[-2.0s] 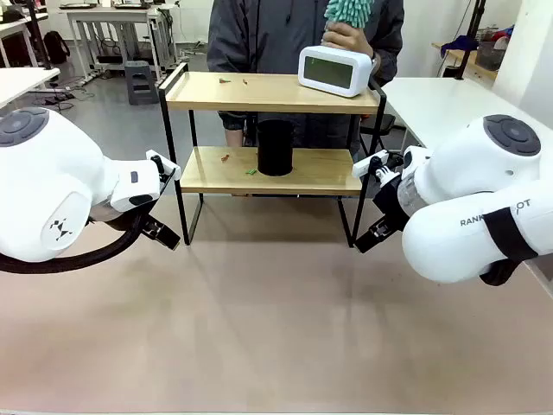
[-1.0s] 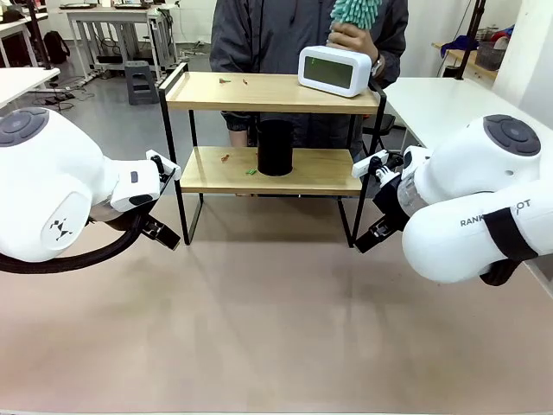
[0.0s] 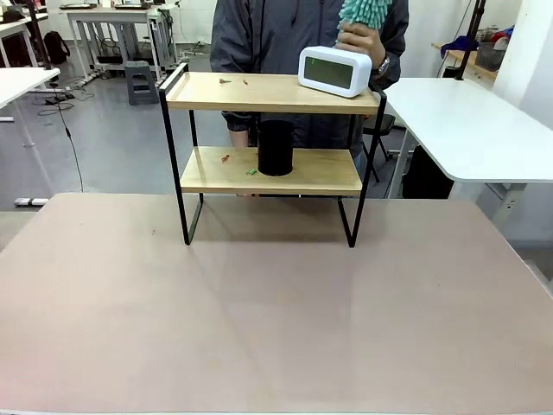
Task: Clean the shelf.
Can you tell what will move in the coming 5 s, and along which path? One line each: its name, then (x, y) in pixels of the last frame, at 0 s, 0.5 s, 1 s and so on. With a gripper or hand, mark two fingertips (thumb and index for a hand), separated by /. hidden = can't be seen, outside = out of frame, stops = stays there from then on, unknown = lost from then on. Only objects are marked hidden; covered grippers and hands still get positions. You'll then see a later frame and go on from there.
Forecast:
teal microfiber duster: (365, 7) (416, 17) (445, 123) (448, 120) (442, 117) (437, 115) (436, 114) (438, 115) (445, 111) (493, 144) (529, 169)
hand on the left: (249, 183)/(246, 195) (249, 183)/(246, 195) (248, 183)/(245, 195) (247, 183)/(245, 195) (247, 183)/(244, 195) (246, 182)/(243, 195) (244, 182)/(242, 195) (242, 182)/(239, 195) (236, 182)/(234, 195) (223, 183)/(221, 194) (213, 183)/(211, 193)
hand on the right: (353, 23)/(342, 27) (385, 59)/(376, 67) (416, 104)/(404, 117) (416, 101)/(404, 115) (413, 100)/(401, 114) (409, 99)/(398, 113) (408, 99)/(397, 113) (404, 106)/(396, 121) (386, 145)/(394, 156) (355, 167)/(363, 178) (333, 177)/(340, 190)
robot's right gripper: outside outside outside outside (498, 139)/(503, 90) (459, 145)/(462, 98) (451, 132)/(453, 102) (450, 123)/(451, 115) (453, 122)/(453, 119) (551, 153)/(551, 150) (551, 153)/(551, 150)

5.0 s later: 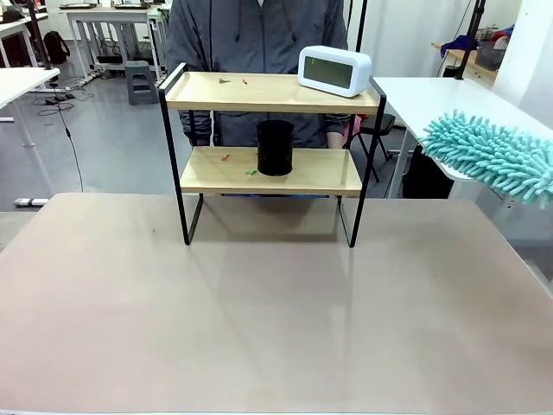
teal microfiber duster: (529, 169) (525, 162) (515, 143) (513, 135) (536, 57) (415, 14) (393, 46) (335, 52) (323, 61) (289, 71) (289, 86)
white digital clock: (334, 71) (334, 69) (332, 66) (321, 17) (311, 2) hidden hidden (347, 3) hidden hidden (363, 2)
small red scrap: (245, 82) (245, 82) (245, 82) (245, 82) (245, 82) (245, 82) (245, 82) (245, 82) (245, 82) hidden (206, 121)
hand on the left: (213, 183)/(211, 193) (213, 183)/(212, 193) (215, 183)/(216, 194) (216, 183)/(218, 195) (216, 183)/(218, 195) (219, 182)/(218, 193) (223, 183)/(225, 195) (237, 183)/(235, 195) (251, 183)/(249, 195) stops
hand on the right: (333, 177)/(340, 190) (361, 151)/(366, 157) (346, 78)/(340, 83) (333, 17)/(329, 4) (296, 19)/(304, 0) (300, 28)/(306, 13) (309, 30)/(315, 16) (332, 10)/(339, 0) (345, 12)/(350, 1) (356, 19)/(360, 4) (345, 15)/(351, 0)
robot's right gripper: (551, 153)/(551, 150) outside (549, 161)/(549, 159) (550, 157)/(550, 155) outside (456, 42)/(454, 41) (433, 71)/(431, 70) (369, 72)/(366, 72) (350, 77)/(348, 77) (314, 87)/(311, 87) (333, 101)/(332, 101)

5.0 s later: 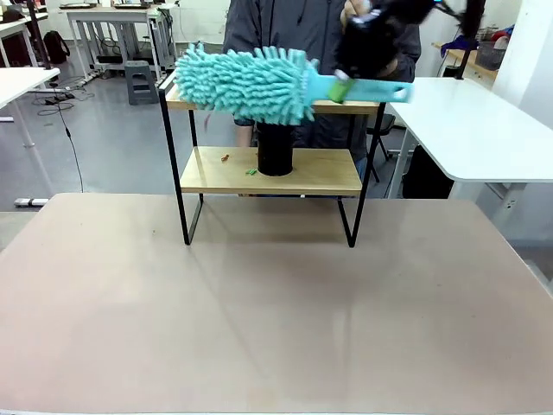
teal microfiber duster: (289, 86) (343, 93) (418, 91) (541, 131) (531, 183) (537, 173) (537, 174) (537, 174) (522, 192) (480, 212) (367, 216)
white digital clock: (363, 2) (362, 2) (350, 2) (329, 14) (331, 57) (332, 68) stops
black cylindrical cup: (275, 148) (275, 148) (275, 148) (275, 148) (275, 148) (275, 148) (275, 148) (294, 107) (300, 52) (302, 6) (303, 6)
small red scrap: (206, 121) (229, 248) (239, 299) stops
hand on the left: (253, 183)/(251, 195) (252, 183)/(249, 195) (250, 183)/(247, 195) (248, 183)/(245, 195) (248, 183)/(245, 195) (243, 183)/(239, 195) (241, 183)/(238, 195) (240, 183)/(237, 195) (235, 183)/(234, 195) (231, 183)/(231, 195) (231, 183)/(230, 195)
hand on the right: (345, 15)/(351, 0) (344, 17)/(350, 0) (337, 15)/(341, 0) (332, 13)/(327, 8) (325, 32)/(345, 47) (305, 48)/(293, 41) (276, 131)/(289, 164) (300, 102)/(298, 117) (306, 50)/(305, 56) (308, 3)/(311, 5) (310, 3)/(312, 7)
robot's right gripper: (333, 101)/(332, 101) (432, 112)/(432, 111) (488, 104)/(489, 102) outside outside outside outside outside outside (547, 253)/(546, 253) (399, 240)/(397, 240)

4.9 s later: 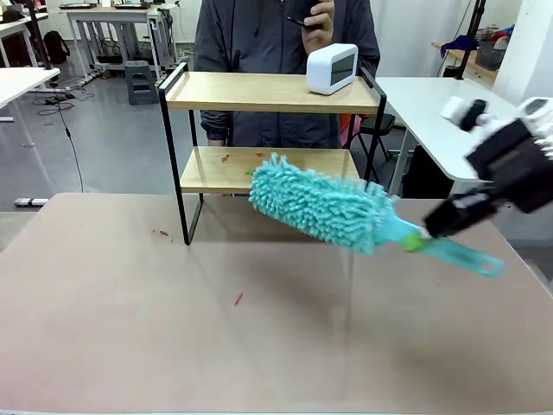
teal microfiber duster: (367, 222) (365, 193) (343, 172) (311, 166) (280, 169) (272, 185) (296, 218) (385, 197) (474, 177) (530, 164) (539, 164)
black cylindrical cup: (302, 7) (306, 3) (323, 1) (332, 2) (334, 3) (336, 3) (337, 3) (336, 3) (334, 3) (325, 23) (302, 73)
small orange scrap: (226, 158) (226, 158) (226, 158) (226, 158) (214, 162) (200, 195) (188, 271) (190, 275) (193, 279) stops
small green scrap: (251, 172) (251, 172) (251, 172) (251, 172) (236, 177) (220, 201) (210, 251) stops
small orange scrap: (259, 155) (259, 155) (259, 155) (258, 154) hidden hidden (181, 264) (182, 262) stops
hand on the left: (230, 183)/(229, 195) (233, 183)/(233, 195) (242, 183)/(240, 195) (249, 183)/(247, 195) stops
hand on the right: (309, 3)/(311, 9) (312, 2)/(315, 3) (329, 2)/(332, 2) (336, 2)/(340, 3) (338, 2)/(342, 3) (340, 2)/(344, 3) (341, 2)/(345, 3) (340, 2)/(343, 5) (339, 2)/(341, 7) (330, 20)/(332, 27) (309, 65)/(310, 75)
robot's right gripper: (414, 249)/(413, 249) (399, 227)/(397, 227) (367, 200)/(365, 199) (335, 193)/(333, 192) (302, 192)/(300, 192) (288, 199)/(286, 199) (336, 232)/(336, 232) (406, 239)/(406, 239) (457, 232)/(458, 232) outside outside

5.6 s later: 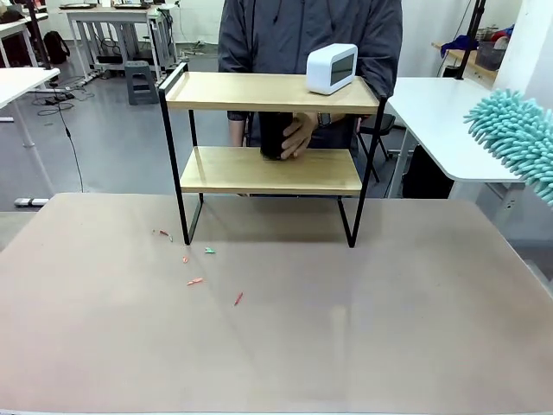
teal microfiber duster: (549, 164) (549, 164) (540, 41) (493, 165) (474, 188) (394, 237) (373, 224) (370, 212) stops
hand on the right: (285, 118)/(283, 133) (288, 115)/(298, 137) (363, 183)/(369, 195) outside outside (360, 173)/(363, 187) stops
robot's left gripper: outside outside outside/(22, 129) (145, 135)/(151, 170) (149, 127)/(156, 163) (230, 144)/(228, 171) (259, 214)/(266, 227) (254, 232)/(270, 244) (267, 236)/(274, 241) (271, 240)/(274, 242) (270, 241)/(273, 242)
robot's right gripper: outside outside outside outside outside (494, 243)/(496, 244) (469, 225)/(471, 226) (462, 217)/(464, 217) (463, 218)/(465, 218) (462, 220)/(464, 220) (462, 211)/(474, 212)

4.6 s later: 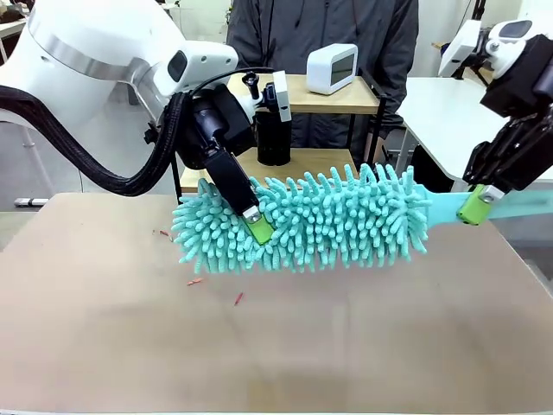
teal microfiber duster: (371, 214) (368, 215) (305, 177) (83, 69) (25, 103) (26, 144) (19, 134) (21, 134) (30, 134) (126, 37) (213, 30)
hand on the left: outside outside (252, 183)/(248, 195) (250, 183)/(247, 195) (249, 183)/(246, 195) (143, 159)/(147, 170) (46, 63)/(54, 86) (65, 83)/(71, 90) (73, 81)/(78, 88) (136, 60)/(139, 71) (213, 90)/(206, 100)
hand on the right: (360, 173)/(363, 187) (360, 173)/(363, 187) (359, 174)/(362, 188) (359, 177)/(362, 193) (359, 177)/(362, 194) (359, 177)/(363, 194) (359, 176)/(363, 194) (359, 176)/(363, 194) (359, 176)/(363, 194) (358, 178)/(361, 192) (353, 182)/(355, 192)
robot's left gripper: (271, 240)/(274, 242) (269, 240)/(272, 242) (197, 227)/(205, 228) (36, 124)/(50, 129) outside (5, 156)/(8, 168) outside outside outside/(2, 169) (28, 142)/(54, 192) (114, 163)/(136, 218)
robot's right gripper: (463, 218)/(466, 219) (464, 209)/(479, 210) (539, 152)/outside outside outside outside outside outside outside outside (519, 172)/outside

